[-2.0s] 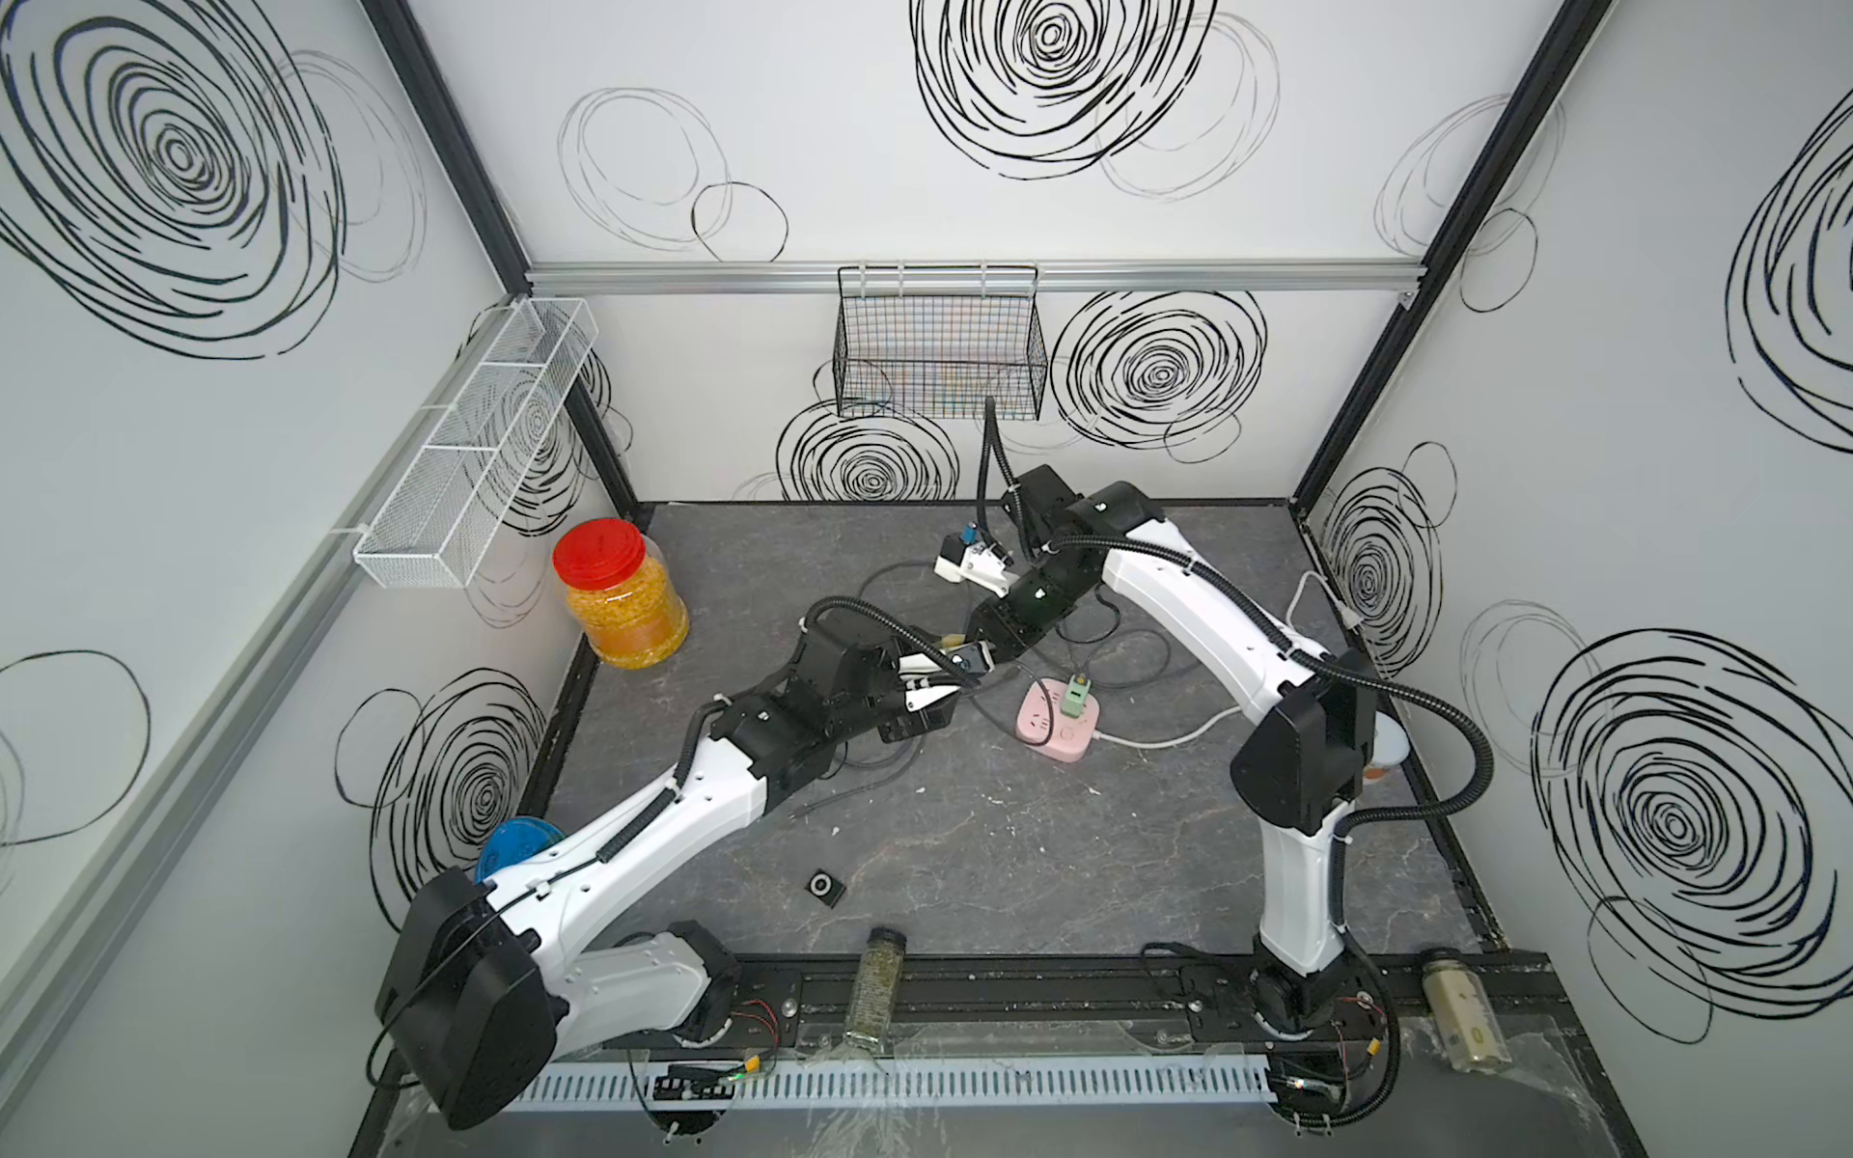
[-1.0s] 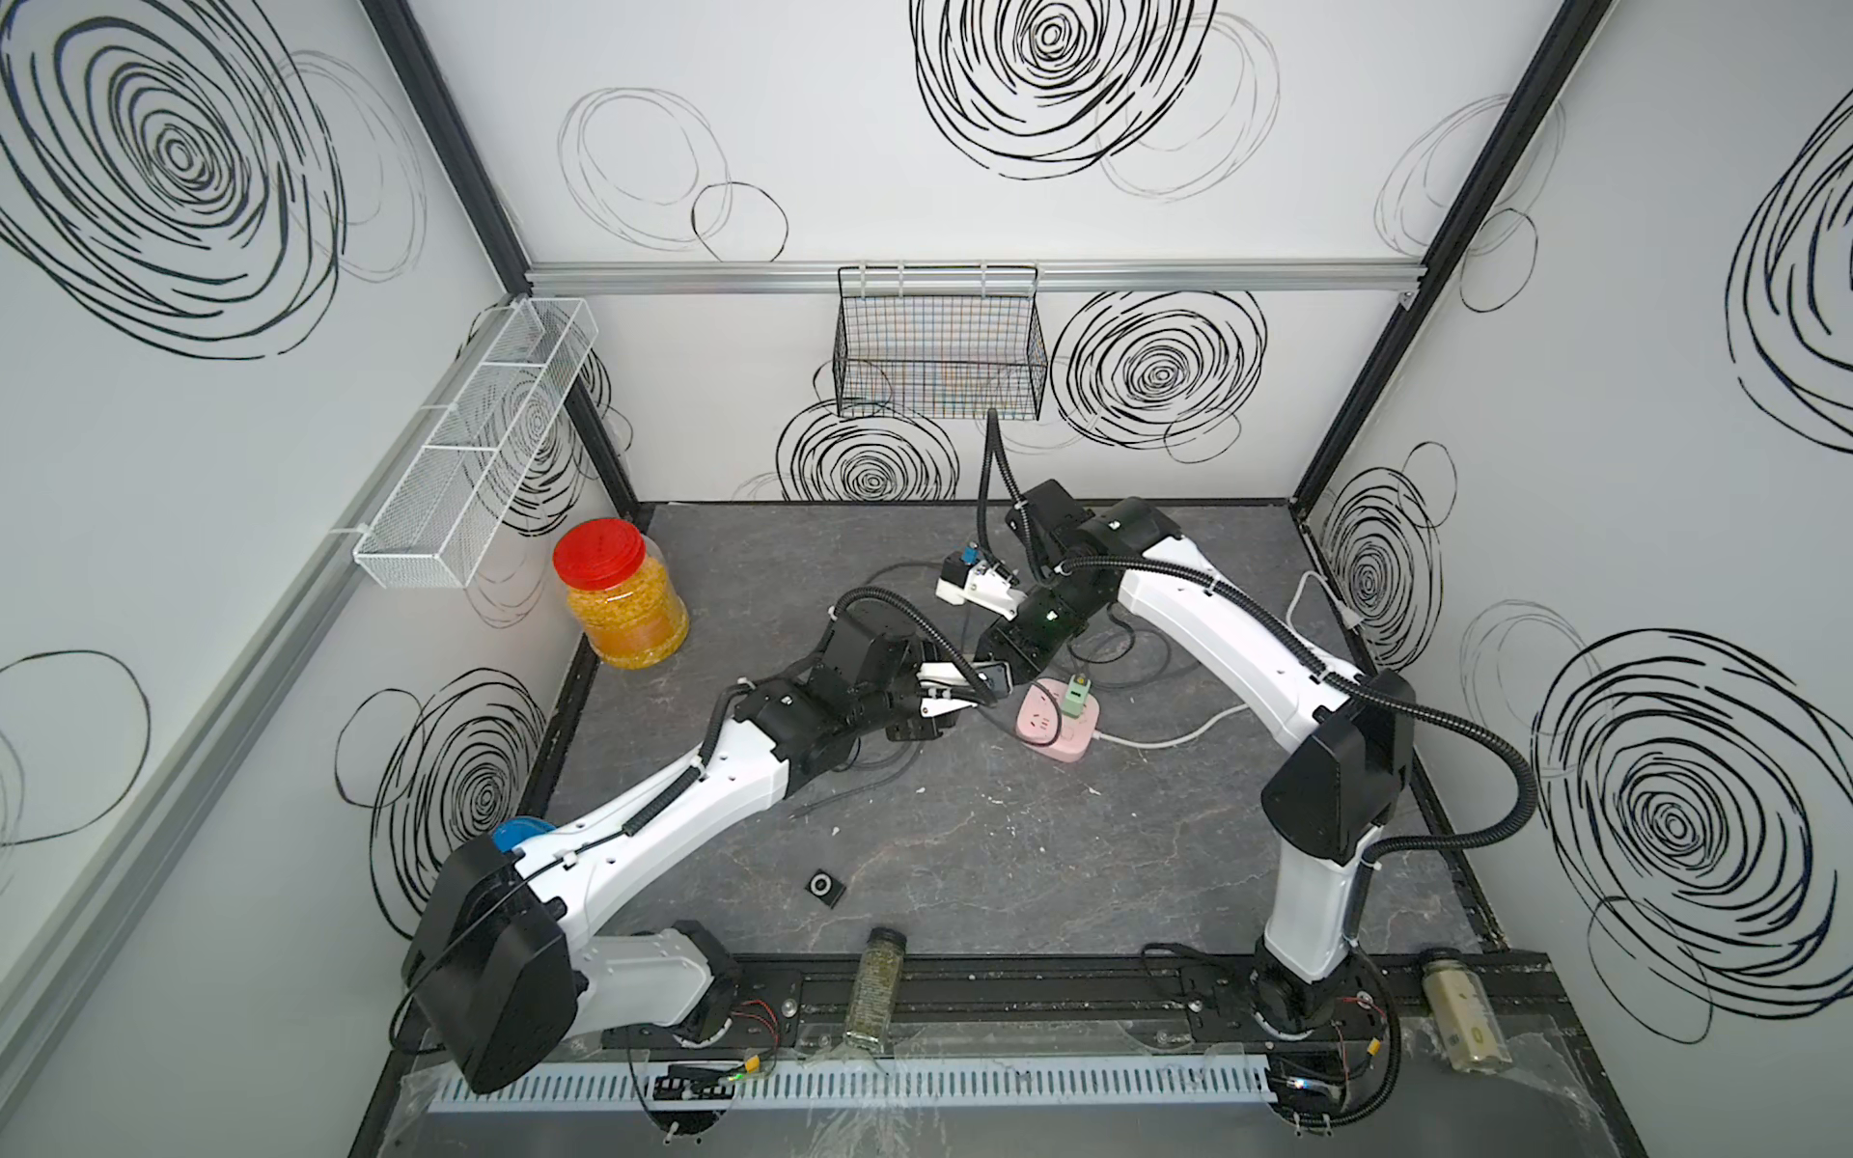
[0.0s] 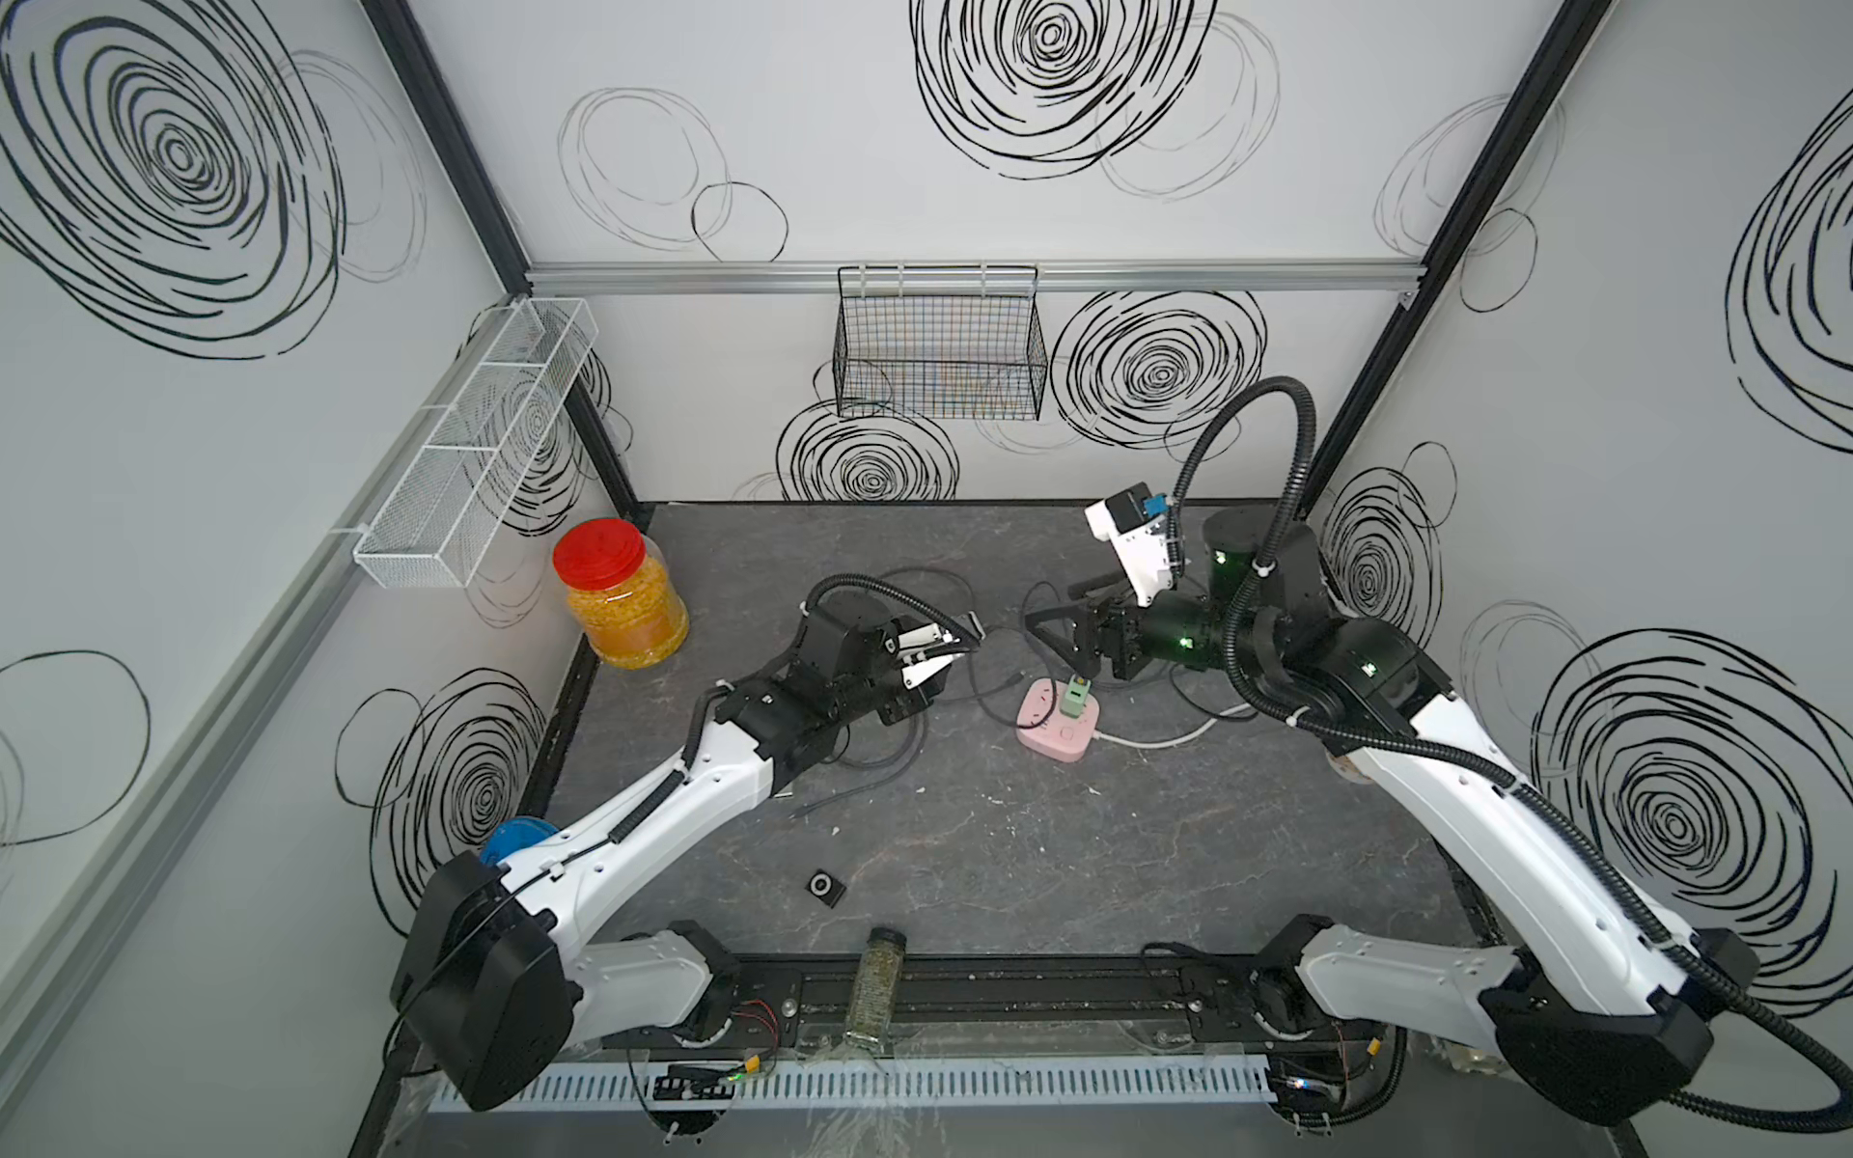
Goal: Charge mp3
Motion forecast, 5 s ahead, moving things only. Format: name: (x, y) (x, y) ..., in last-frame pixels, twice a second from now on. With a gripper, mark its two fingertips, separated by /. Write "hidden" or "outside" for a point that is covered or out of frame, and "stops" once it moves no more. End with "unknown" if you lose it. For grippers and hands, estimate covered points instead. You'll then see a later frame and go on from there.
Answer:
yellow USB charger: (961, 648) (958, 654) (958, 658) (958, 660) (967, 657) (970, 660) (976, 666) (947, 617) (912, 567) (896, 580) (880, 593)
left gripper: (964, 637)/(964, 660) (964, 643)/(964, 666) (964, 646)/(964, 669) (964, 646)/(964, 669) (967, 646)/(967, 669) (967, 648)/(967, 672) (973, 654)/(973, 677) (935, 654)/(929, 669) (938, 689)/(938, 701) (983, 659)/(981, 673) (1028, 628)/(1025, 646)
right gripper: (1025, 617)/(1054, 666) (979, 663)/(1010, 703) (964, 646)/(994, 689) (959, 648)/(984, 684) (958, 651)/(976, 677) (961, 651)/(973, 677) (967, 657)/(979, 680) (944, 605)/(953, 634) (912, 556)/(924, 582) (896, 567)/(908, 595) (880, 579)/(892, 608)

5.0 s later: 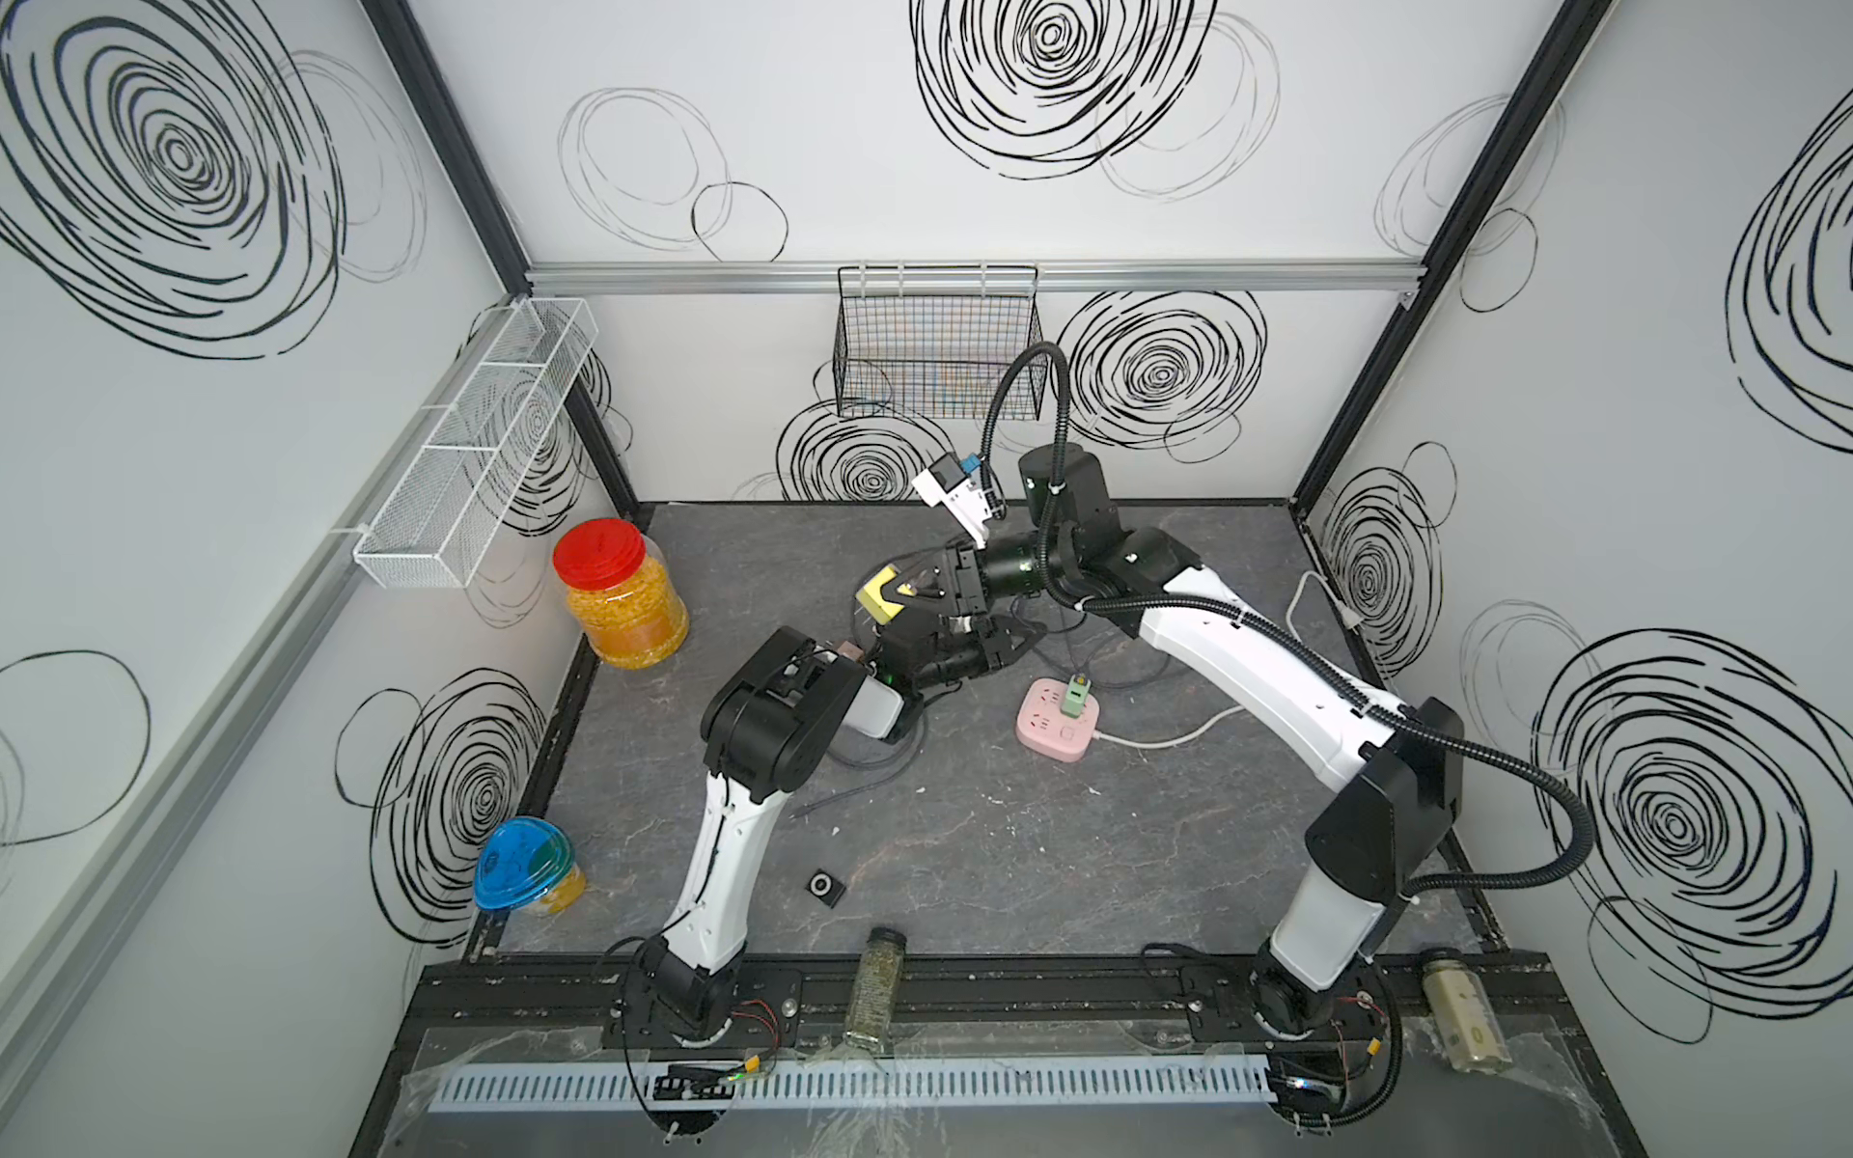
yellow USB charger: (880, 593) (954, 668) (999, 712) hidden hidden hidden hidden hidden hidden hidden hidden
left gripper: (1028, 628)/(1025, 646) (986, 572)/(989, 584) (963, 536)/(969, 546) (966, 531)/(972, 542) (971, 530)/(977, 542) (974, 532)/(980, 543) (977, 533)/(983, 544) (979, 534)/(984, 545) (979, 538)/(982, 550) (973, 548)/(976, 561) (969, 558)/(971, 573)
right gripper: (880, 579)/(892, 608) (949, 655)/(966, 673) (1000, 699)/(1021, 709) (1026, 696)/(1046, 700) (1034, 698)/(1055, 701) (1037, 700)/(1058, 703) stops

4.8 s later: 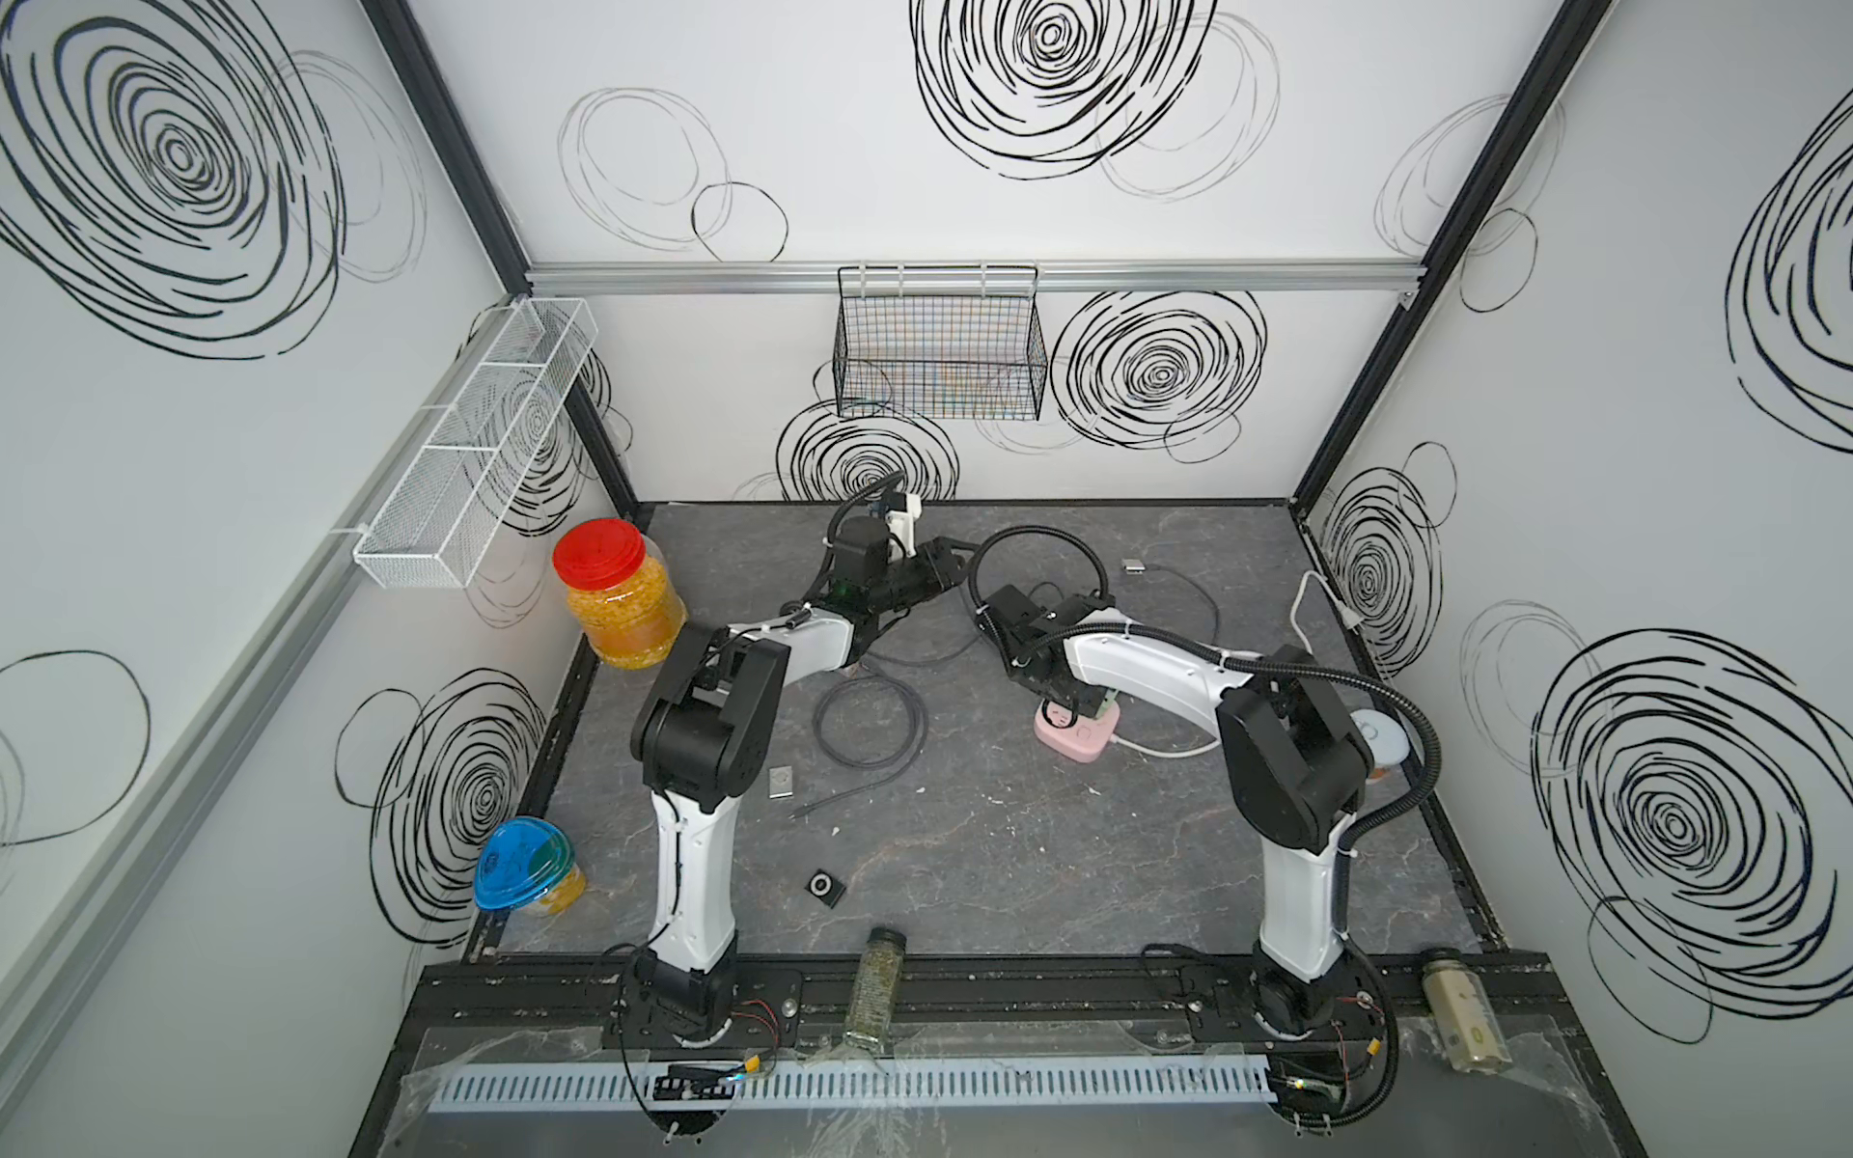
left gripper: (970, 553)/(973, 567) (967, 566)/(968, 582) (964, 582)/(964, 599) (982, 596)/(982, 614) (1007, 608)/(1006, 624) (1030, 614)/(1027, 628) (1037, 617)/(1034, 633) (1043, 623)/(1039, 640) (1049, 629)/(1043, 646) stops

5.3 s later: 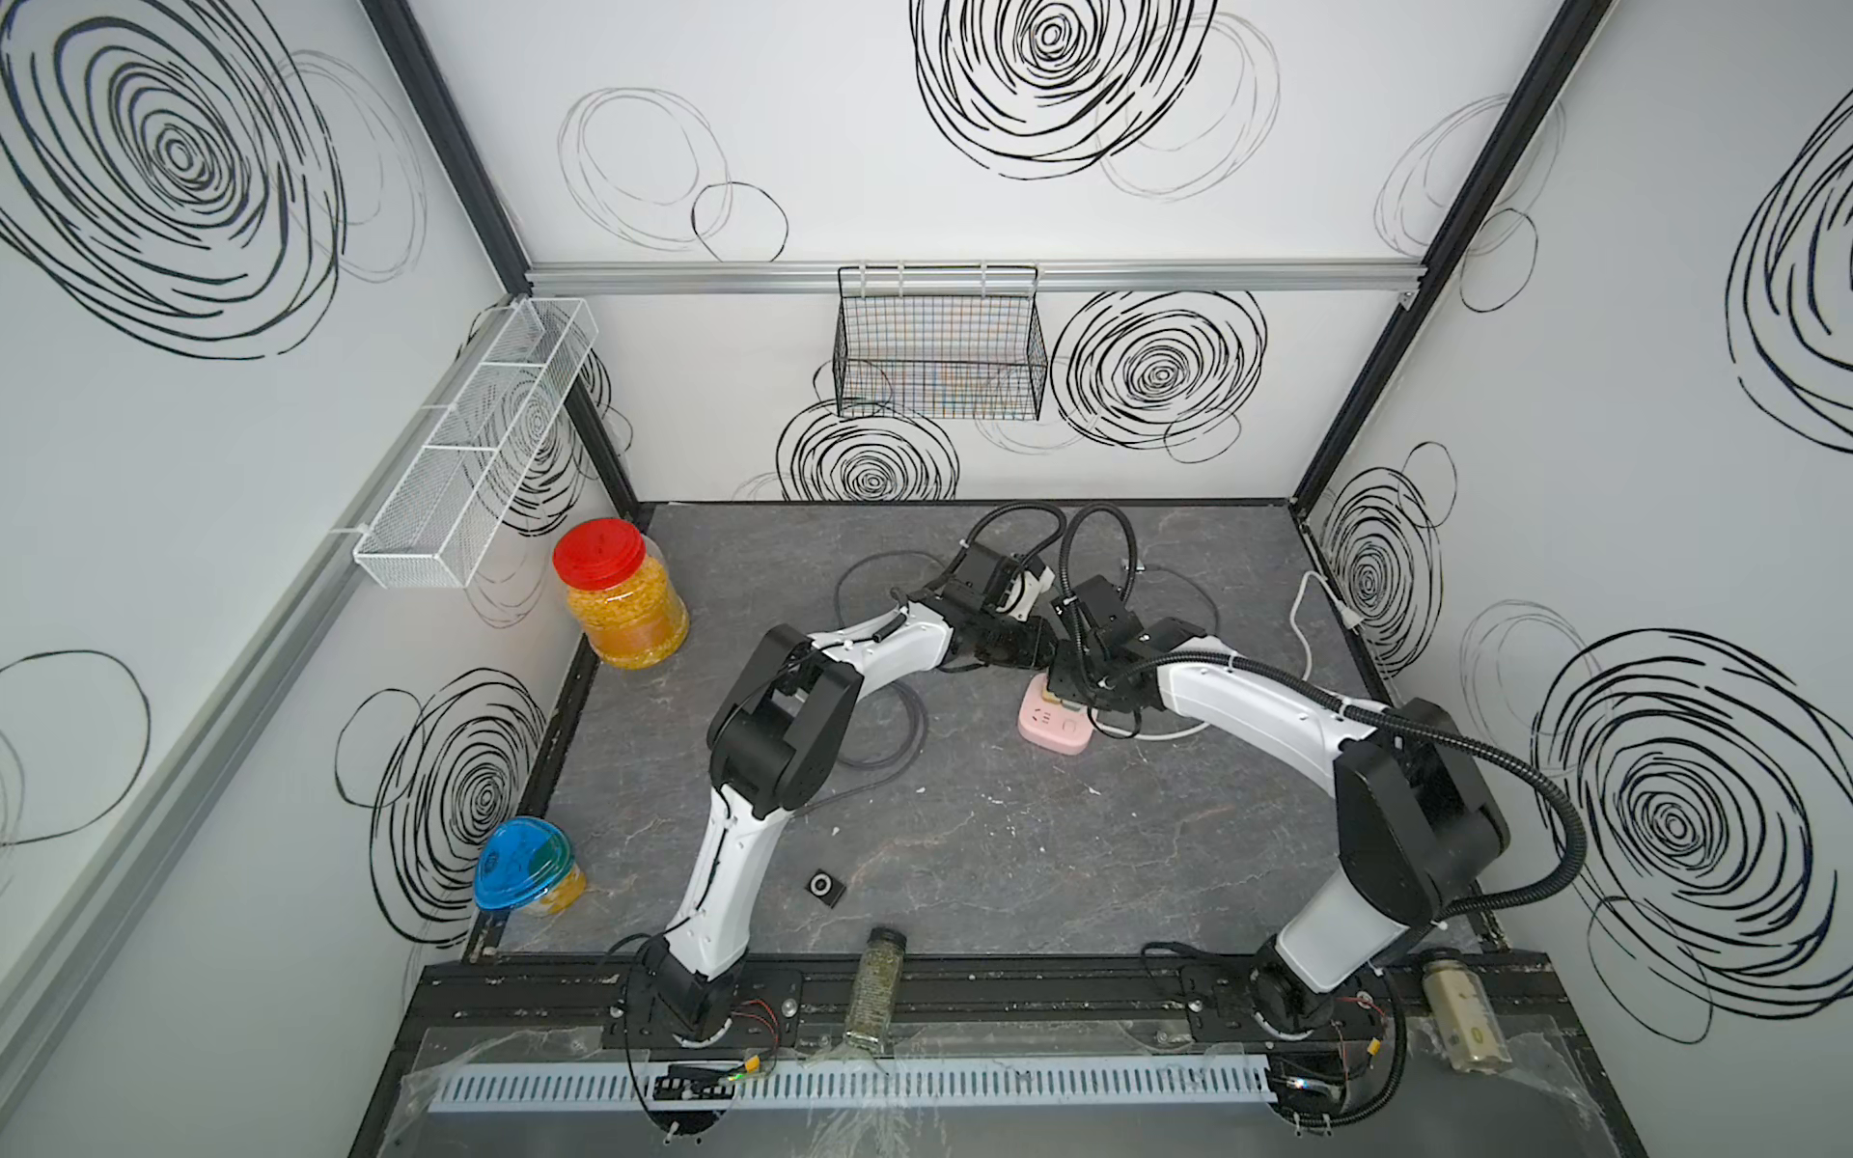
left gripper: (1060, 643)/(1051, 660) (1016, 578)/(1008, 597) (1001, 597)/(987, 615) (1013, 614)/(998, 632) (1003, 609)/(991, 625) (972, 590)/(964, 604) (941, 570)/(938, 582) (948, 578)/(945, 590) (954, 586)/(951, 597) (941, 583)/(938, 594) (914, 581)/(911, 593)
right gripper: (1048, 683)/(1065, 692) (1043, 686)/(1061, 694) (1058, 624)/(1069, 644) (1074, 608)/(1083, 633) (1056, 609)/(1070, 639) (1017, 610)/(1042, 648) (979, 611)/(1013, 657) (962, 616)/(1000, 665) (945, 622)/(987, 673) (943, 634)/(985, 686) (960, 655)/(997, 706)

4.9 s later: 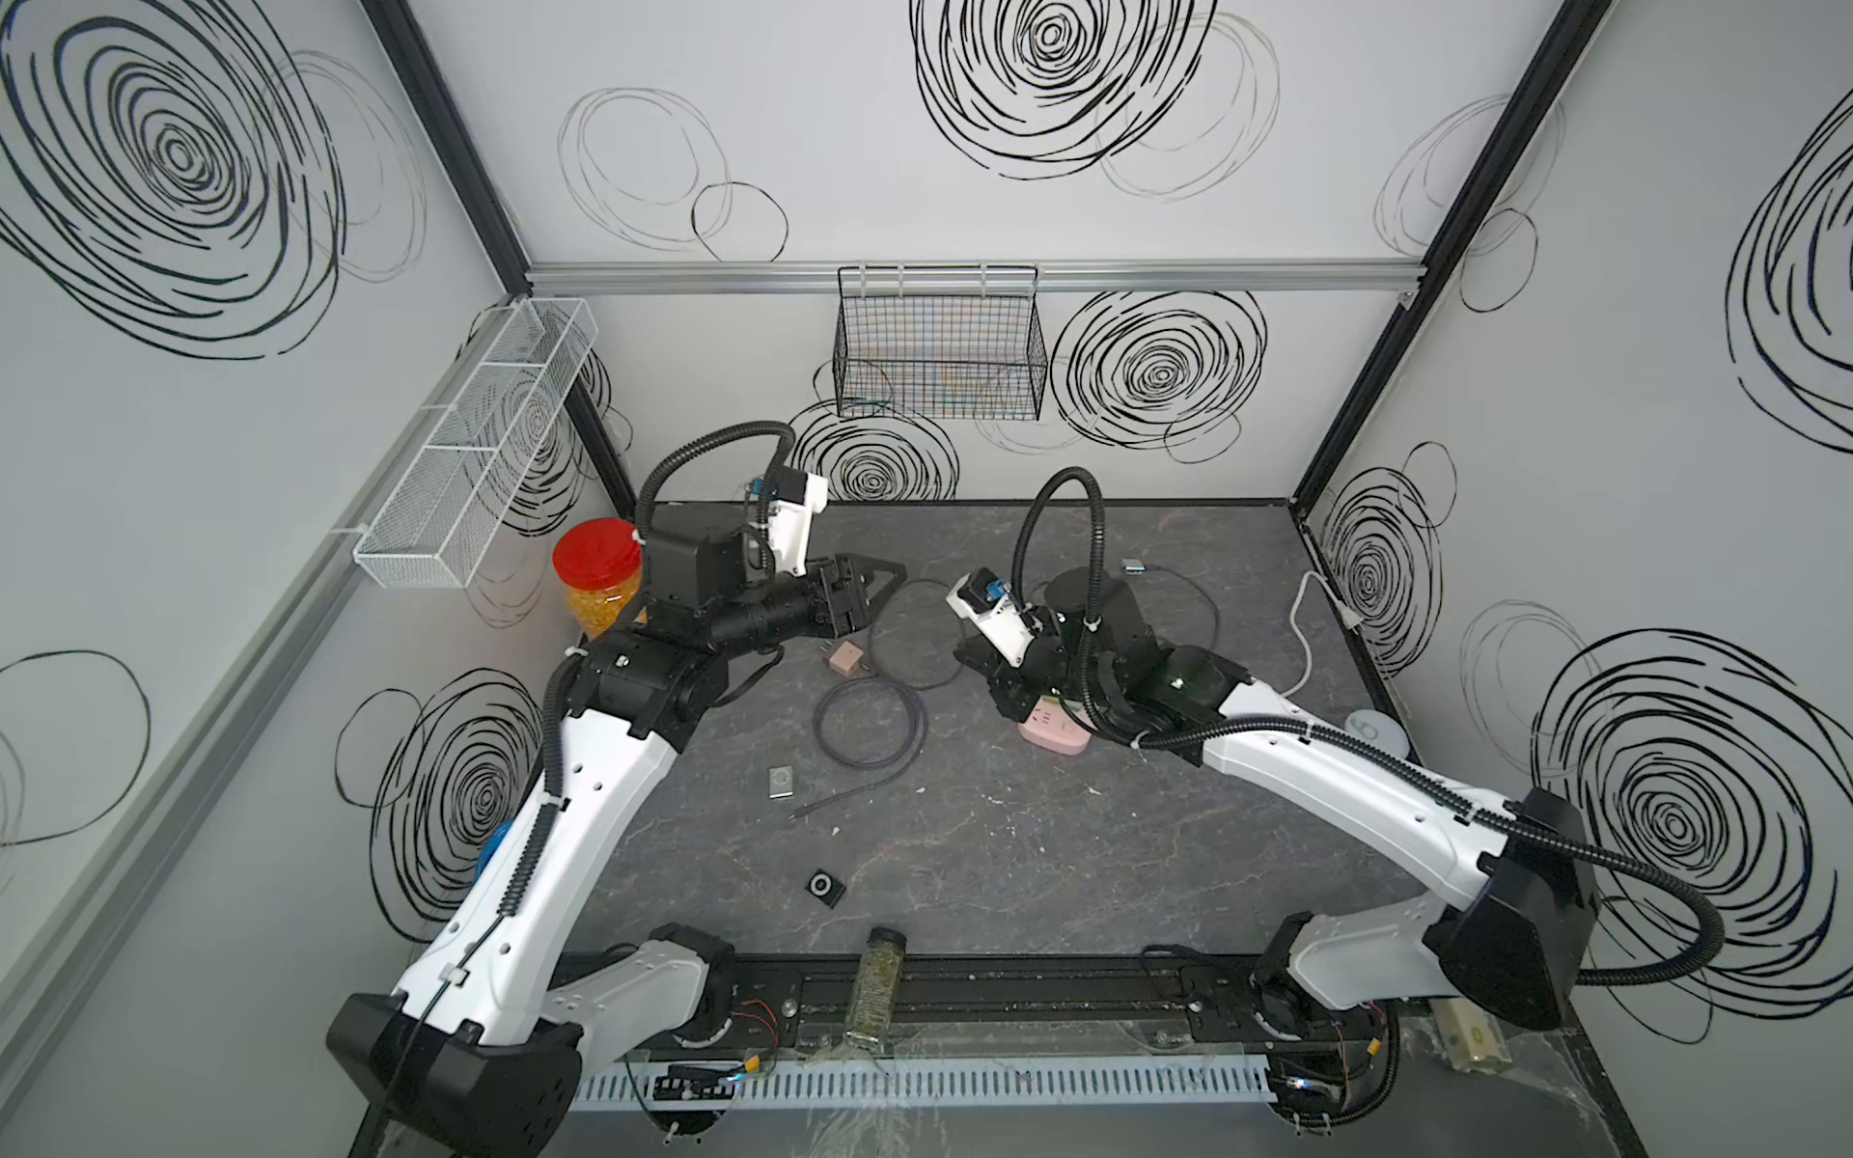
dark grey USB cable: (938, 628) (938, 631) (938, 631) (938, 634) (938, 634) (938, 636) (942, 637) (944, 641) (949, 650) (954, 656) (960, 671)
left gripper: (906, 567)/(903, 579) (944, 634)/(941, 648) (944, 628)/(941, 646) (932, 625)/(929, 640) (930, 637)/(927, 652) (922, 642)/(922, 654) (929, 641)/(929, 652) (932, 628)/(939, 640) (956, 644)/(969, 653) (975, 639)/(987, 648) (960, 630)/(969, 636)
right gripper: (958, 651)/(999, 703) (964, 672)/(990, 715) (958, 680)/(982, 727) (955, 686)/(976, 732) (955, 689)/(976, 735) (972, 670)/(1004, 721) (997, 664)/(1037, 727) (991, 654)/(1038, 720) (990, 628)/(1030, 697) (992, 615)/(1028, 685) (1007, 595)/(1039, 662)

